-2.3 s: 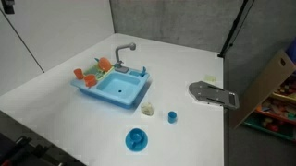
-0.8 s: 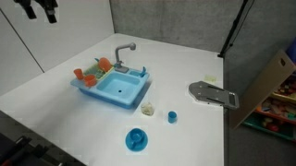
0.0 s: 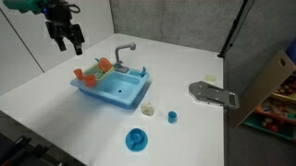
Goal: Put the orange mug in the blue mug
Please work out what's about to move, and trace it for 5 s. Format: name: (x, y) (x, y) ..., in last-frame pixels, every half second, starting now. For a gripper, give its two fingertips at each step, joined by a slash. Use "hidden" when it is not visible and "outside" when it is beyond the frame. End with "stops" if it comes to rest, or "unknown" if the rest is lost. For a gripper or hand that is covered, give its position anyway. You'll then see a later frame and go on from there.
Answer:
gripper: (79, 55)/(65, 52) (89, 66)/(76, 62) (90, 67)/(76, 63) (94, 74)/(81, 70) (99, 79)/(86, 75) (99, 80)/(86, 76) (100, 81)/(88, 77) (102, 82)/(89, 78) (102, 83)/(90, 79) (101, 84)/(93, 81) (97, 83)/(96, 83)

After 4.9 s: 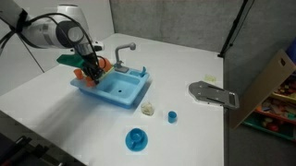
orange mug: (91, 81) (92, 80) (99, 82) (110, 90) (119, 97) (126, 102) (126, 102) (128, 109) (132, 119) (134, 129) (134, 131)
gripper: (98, 84)/(95, 83) (97, 81)/(97, 81) (105, 84)/(104, 84) (118, 93)/(117, 93) (128, 104)/(127, 104) (130, 109)/(129, 108) (130, 109)/(130, 108) (134, 113)/(134, 112) (138, 123)/(137, 122) (139, 134)/(138, 133) (139, 141)/(138, 140)

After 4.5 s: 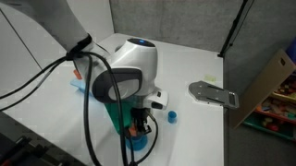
gripper: (139, 135)/(138, 134) (139, 141)/(138, 140) (138, 139)/(137, 138) (137, 140)/(136, 138) (142, 146)/(135, 133) (147, 135)/(136, 119) (138, 116)/(126, 102) (125, 99)/(112, 86) (104, 84)/(92, 73) (103, 85)/(91, 73) (99, 69)/(84, 61)

